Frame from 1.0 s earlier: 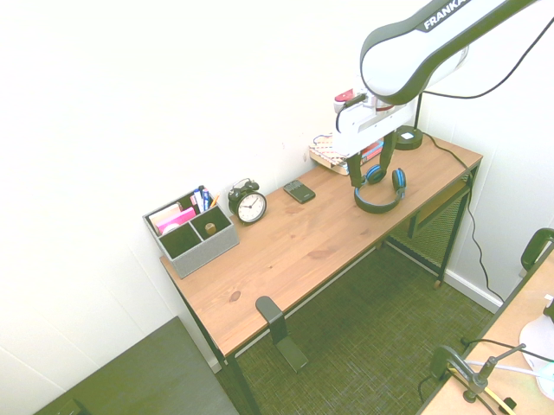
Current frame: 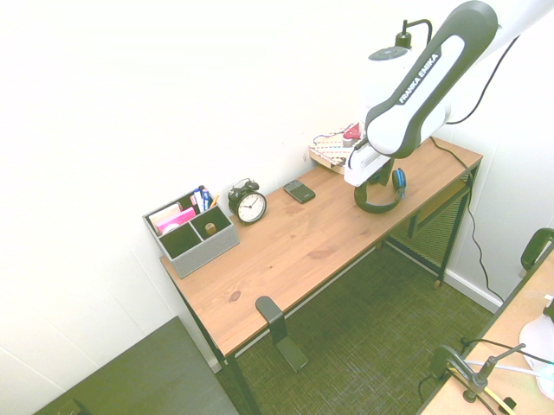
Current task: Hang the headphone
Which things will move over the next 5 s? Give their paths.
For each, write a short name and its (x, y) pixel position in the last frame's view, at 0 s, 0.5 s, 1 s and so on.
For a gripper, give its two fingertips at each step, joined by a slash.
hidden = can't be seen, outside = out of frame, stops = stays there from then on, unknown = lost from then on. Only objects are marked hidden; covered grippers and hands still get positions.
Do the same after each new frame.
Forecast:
black and blue headphones: (380, 189) (380, 189) (380, 189) (380, 189) (377, 183) (374, 177) (369, 190) (352, 298) (324, 338) (314, 350) (310, 359)
robot gripper: (363, 205)/(383, 185) (361, 210)/(380, 191) (361, 213)/(377, 198) (364, 212)/(374, 203) (358, 206)/(367, 199) (352, 201)/(360, 194) (343, 213)/(350, 208) (314, 321)/(321, 316) (291, 356)/(298, 350) (280, 366)/(288, 361) (275, 371)/(291, 359)

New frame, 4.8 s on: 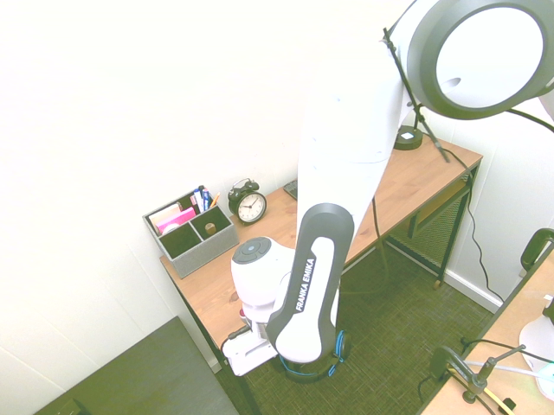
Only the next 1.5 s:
black and blue headphones: (314, 354) (304, 367) stops
robot gripper: (277, 369)/(287, 362) (273, 375)/(299, 354) (287, 309)/(316, 288) (301, 243)/(332, 222)

